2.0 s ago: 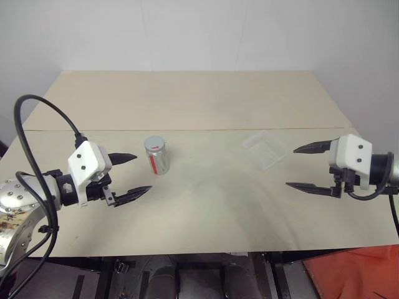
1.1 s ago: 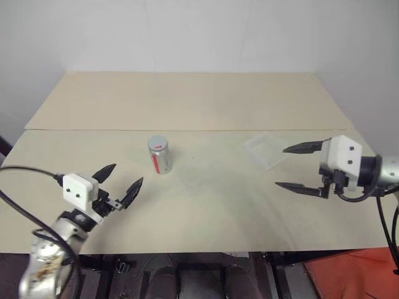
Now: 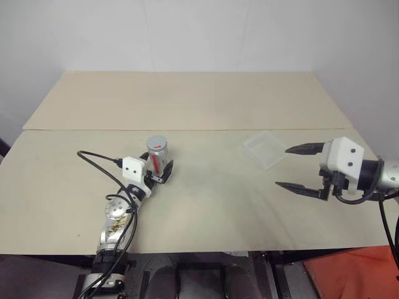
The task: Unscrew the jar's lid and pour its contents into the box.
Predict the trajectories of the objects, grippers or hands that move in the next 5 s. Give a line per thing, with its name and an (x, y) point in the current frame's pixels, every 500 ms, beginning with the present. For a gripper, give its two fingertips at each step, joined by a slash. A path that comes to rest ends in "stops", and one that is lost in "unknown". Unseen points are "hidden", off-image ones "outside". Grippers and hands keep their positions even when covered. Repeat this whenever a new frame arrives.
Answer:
silver jar with red stripe: (159, 157) (159, 156) (163, 155) (186, 158) (190, 159) (190, 159) (198, 173) (205, 186) (205, 177) (193, 161) (194, 158)
grey lid with red arrow: (156, 143) (156, 141) (161, 141) (186, 145) (190, 148) (190, 148) (199, 162) (208, 176) (207, 166) (194, 149) (194, 146)
left gripper: (150, 151)/(173, 159) (153, 154)/(168, 156) (156, 154)/(171, 158) (178, 154)/(192, 167) (182, 156)/(196, 168) (182, 157)/(196, 168) (190, 169)/(203, 183) (198, 181)/(209, 197) (199, 174)/(211, 188) (186, 157)/(200, 166) (187, 154)/(201, 164)
right gripper: (285, 151)/(275, 182) (286, 151)/(275, 182) (231, 140)/(214, 163) (192, 135)/(172, 157) (195, 130)/(175, 149) (191, 134)/(173, 154) (191, 149)/(184, 170) (191, 164)/(195, 186) (192, 153)/(198, 174) (223, 122)/(207, 149) (211, 131)/(193, 155)

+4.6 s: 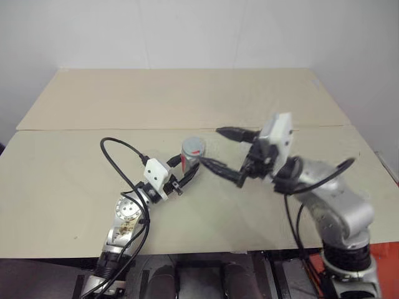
silver jar with red stripe: (193, 159) (194, 158) (196, 157) (196, 159) (200, 168) (203, 171) (204, 171) (199, 165) (199, 164) (193, 162) (188, 161)
grey lid with red arrow: (193, 147) (194, 146) (196, 145) (196, 147) (200, 157) (204, 161) (204, 160) (199, 154) (200, 153) (194, 150) (189, 149)
left gripper: (186, 154)/(199, 163) (187, 154)/(201, 164) (189, 154)/(202, 165) (189, 157)/(203, 168) (194, 166)/(209, 178) (197, 169)/(213, 182) (198, 169)/(213, 181) (190, 163)/(204, 175) (191, 162)/(204, 174) (185, 161)/(198, 171) (181, 160)/(195, 169)
right gripper: (216, 130)/(198, 158) (209, 131)/(192, 154) (203, 132)/(187, 151) (198, 135)/(184, 153) (193, 146)/(194, 168) (196, 146)/(205, 173) (203, 139)/(211, 173) (195, 129)/(178, 161) (201, 132)/(182, 158) (205, 132)/(187, 158) (210, 132)/(192, 156)

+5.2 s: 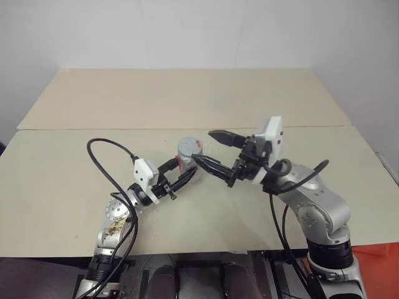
silver jar with red stripe: (190, 160) (195, 159) (202, 165) (205, 164) (201, 161) (196, 159) stops
grey lid with red arrow: (190, 148) (195, 147) (203, 153) (206, 153) (202, 149) (196, 147) (194, 147) (195, 147) (196, 148) (194, 147) (193, 147)
left gripper: (183, 158)/(197, 167) (188, 158)/(201, 169) (193, 164)/(207, 178) (196, 164)/(210, 176) (193, 161)/(208, 172) (189, 158)/(204, 168) (188, 158)/(202, 168) stops
right gripper: (208, 133)/(191, 155) (202, 138)/(186, 160) (193, 138)/(177, 163) (197, 134)/(181, 159) (205, 131)/(190, 157) (218, 129)/(201, 153) (220, 129)/(202, 152) (212, 130)/(196, 155) (205, 132)/(189, 157) (210, 133)/(194, 158) (217, 138)/(202, 163)

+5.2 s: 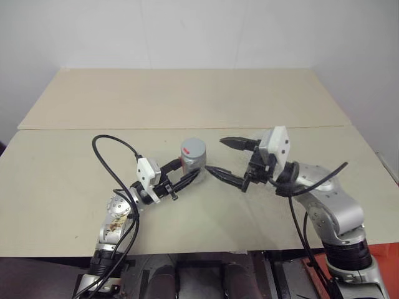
silver jar with red stripe: (193, 160) (196, 162) (198, 163) (198, 163) (198, 163) (199, 164) (202, 160) (203, 159) (241, 123) (259, 117) (268, 114)
grey lid with red arrow: (193, 148) (196, 150) (198, 152) (198, 151) (204, 149) (230, 141) (276, 201) (279, 211) (282, 213) stops
left gripper: (186, 159)/(200, 169) (188, 160)/(202, 171) (190, 161)/(203, 174) (190, 161)/(204, 173) (190, 161)/(204, 172) (191, 162)/(204, 173) (195, 159)/(208, 169) (196, 157)/(208, 167) (233, 122)/(242, 133) (255, 113)/(264, 117) (266, 109)/(275, 111)
right gripper: (219, 140)/(204, 166) (209, 141)/(195, 168) (199, 140)/(186, 165) (197, 139)/(186, 160) (202, 137)/(191, 155) (229, 131)/(218, 145) (274, 191)/(264, 204) (282, 196)/(264, 212) (297, 161)/(272, 174) (302, 164)/(276, 177) (306, 169)/(278, 179)

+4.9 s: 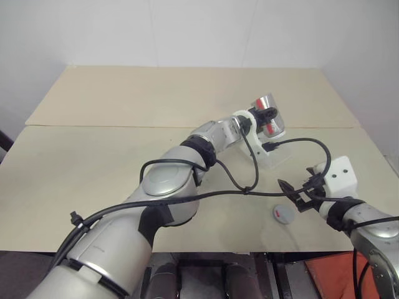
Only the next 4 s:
silver jar with red stripe: (269, 116) (262, 106) (248, 97) (202, 118) (197, 129) (194, 134) (193, 135) stops
left gripper: (268, 110)/(277, 111) (258, 104)/(267, 108) (241, 98)/(252, 104) (195, 118)/(208, 121) (190, 128)/(203, 131) (185, 135)/(206, 141) (174, 149)/(196, 158) (152, 166)/(168, 191) (142, 178)/(155, 206)
right gripper: (305, 169)/(277, 179) (307, 167)/(279, 178) (305, 166)/(277, 177) (287, 159)/(262, 171) (287, 159)/(262, 171) (287, 159)/(263, 171) (287, 161)/(264, 175) (303, 173)/(290, 198) (293, 183)/(285, 211)

